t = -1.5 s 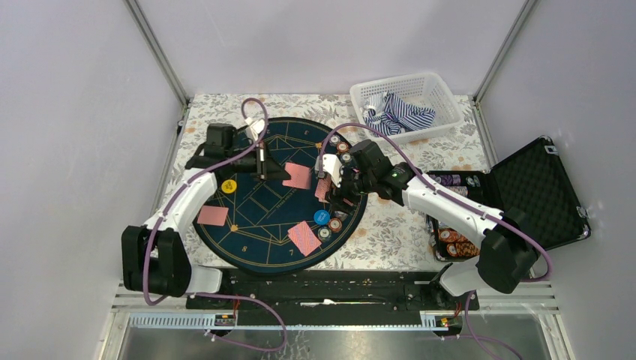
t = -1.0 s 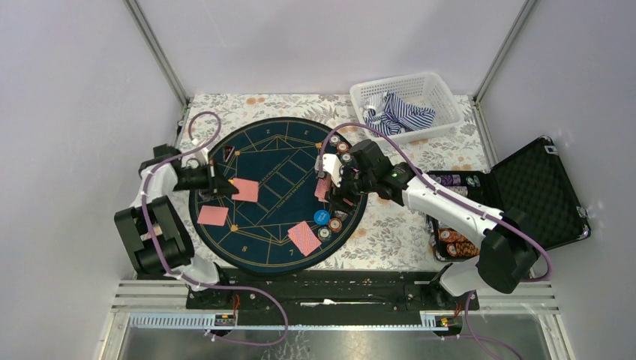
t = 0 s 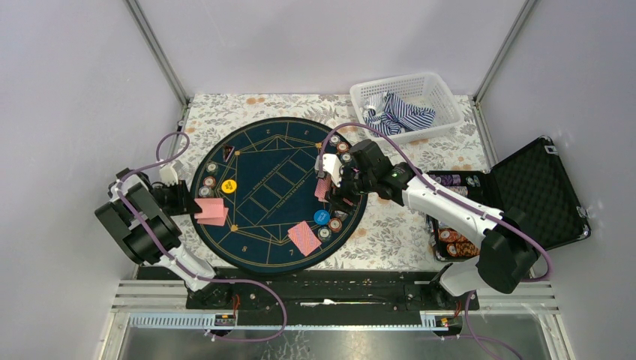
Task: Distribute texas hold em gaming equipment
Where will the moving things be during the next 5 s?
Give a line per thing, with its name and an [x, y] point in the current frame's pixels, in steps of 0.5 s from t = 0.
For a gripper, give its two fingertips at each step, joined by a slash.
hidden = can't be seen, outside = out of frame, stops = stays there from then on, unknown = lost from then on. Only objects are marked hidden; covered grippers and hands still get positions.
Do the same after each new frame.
red-backed playing card: hidden hidden hidden hidden hidden [321, 185] [314, 180] [305, 172] [300, 158] [324, 165] hidden
left gripper: [202, 209]/[200, 211] [203, 199]/[203, 201] [204, 189]/[207, 192] [241, 185]/[243, 188] [279, 181]/[280, 184] [318, 177]/[318, 180] [310, 174]/[310, 175] [297, 170]/[297, 170] [291, 157]/[291, 157] [320, 163]/[320, 163] [328, 164]/[328, 164]

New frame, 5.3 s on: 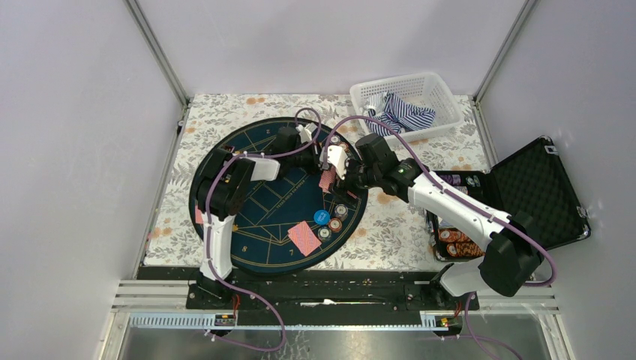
left gripper: [331, 165]/[331, 165] [330, 162]/[327, 166] [307, 148]/[302, 153] [314, 167]/[313, 171] [325, 179]/[323, 182] [326, 178]/[324, 180] [325, 176]/[325, 177] [317, 170]/[316, 172] [326, 178]/[325, 180] [323, 176]/[322, 176] [317, 172]/[317, 173]

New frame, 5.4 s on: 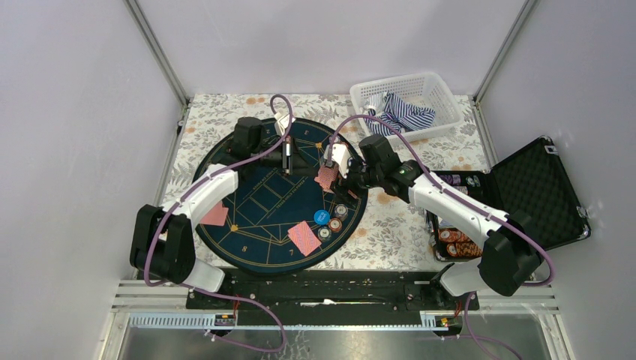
red-backed card deck: [330, 180] [330, 180] [330, 180] [330, 180] [331, 180] [335, 177] [341, 176] stops
red-backed court card: [326, 178] [327, 177] [325, 173] [312, 163] [288, 151] hidden hidden hidden hidden [299, 155] [299, 155]
left gripper: [311, 167]/[310, 170] [318, 173]/[317, 175] [320, 176]/[320, 177] [304, 166]/[304, 166] [282, 154]/[282, 154] [275, 146]/[275, 146] [287, 150]/[287, 150] [295, 154]/[294, 155] [298, 154]/[295, 157] [300, 154]/[295, 159] [316, 162]/[312, 166]
right gripper: [332, 184]/[335, 191] [332, 184]/[335, 191] [332, 184]/[335, 191] [332, 184]/[335, 191] [333, 184]/[336, 191] [337, 182]/[340, 189] [343, 180]/[346, 187] stops

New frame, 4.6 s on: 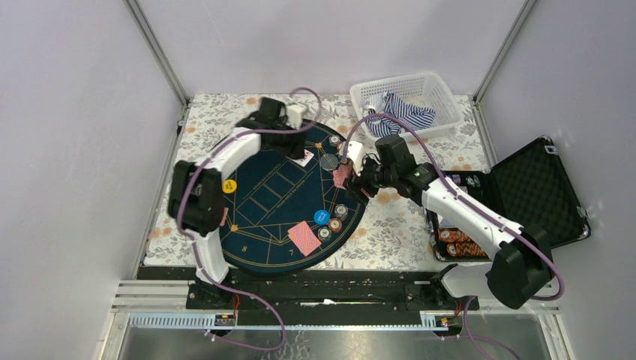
red-backed court card: hidden hidden hidden hidden [333, 179] [331, 176] [320, 168] [294, 161] [266, 154] hidden hidden
left gripper: [301, 154]/[295, 159] [322, 165]/[318, 169] [330, 171]/[328, 174] [329, 173]/[329, 175] [328, 176]/[328, 177] [328, 176]/[328, 176] [316, 169]/[316, 169] [290, 162]/[290, 162] [262, 156]/[262, 156] [266, 158]/[266, 158] [280, 168]/[280, 168]

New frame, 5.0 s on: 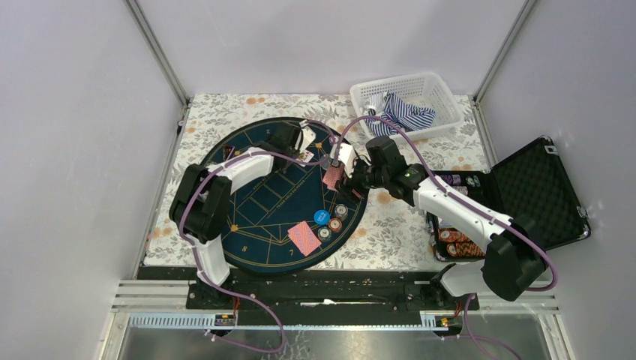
red-backed black number card: hidden hidden hidden hidden hidden hidden hidden [324, 178] [307, 168] [280, 160] hidden
left gripper: [281, 169]/[281, 169] [287, 176]/[287, 176] [291, 174]/[285, 177] [290, 157]/[284, 163] [316, 168]/[313, 173] [324, 178]/[322, 180] [323, 180]/[322, 181] [319, 178]/[319, 178] [301, 168]/[301, 168] [268, 158]/[268, 158] [245, 156]/[245, 156]

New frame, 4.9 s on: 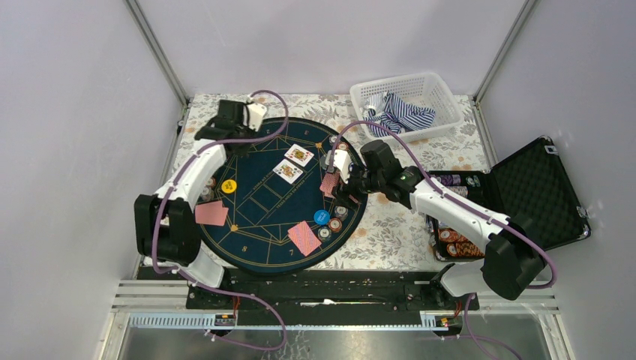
left gripper: [242, 153]/[242, 153] [260, 173]/[260, 173] [268, 181]/[268, 181] [274, 188]/[274, 188] [278, 191]/[278, 191] [285, 193]/[279, 194] [278, 174]/[270, 178] [303, 167]/[298, 172] [325, 178]/[322, 181] stops

